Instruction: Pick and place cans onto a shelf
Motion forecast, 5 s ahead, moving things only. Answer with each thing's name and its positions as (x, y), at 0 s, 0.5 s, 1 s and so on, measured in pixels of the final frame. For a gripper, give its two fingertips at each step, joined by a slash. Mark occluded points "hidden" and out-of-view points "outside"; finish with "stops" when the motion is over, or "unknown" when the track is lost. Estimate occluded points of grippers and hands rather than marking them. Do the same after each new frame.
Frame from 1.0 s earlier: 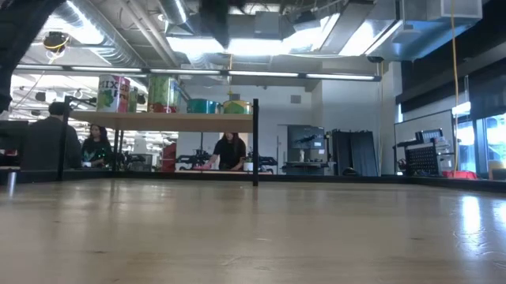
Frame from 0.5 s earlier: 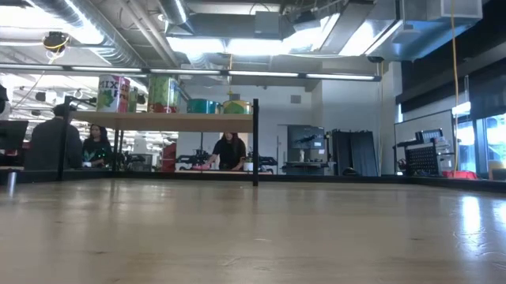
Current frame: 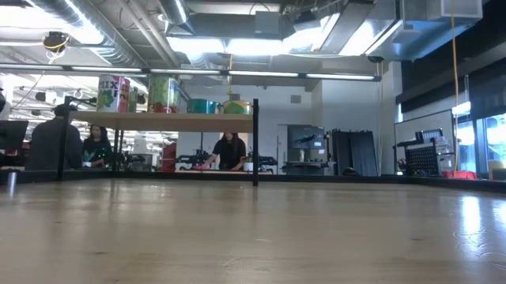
robot's left gripper: outside outside outside outside outside (131, 41)/(131, 41) (130, 61)/(130, 61) (138, 78)/(138, 78) stops
robot's right gripper: outside outside outside outside (399, 39)/(399, 39) (390, 70)/(390, 70) (388, 80)/(388, 80) stops

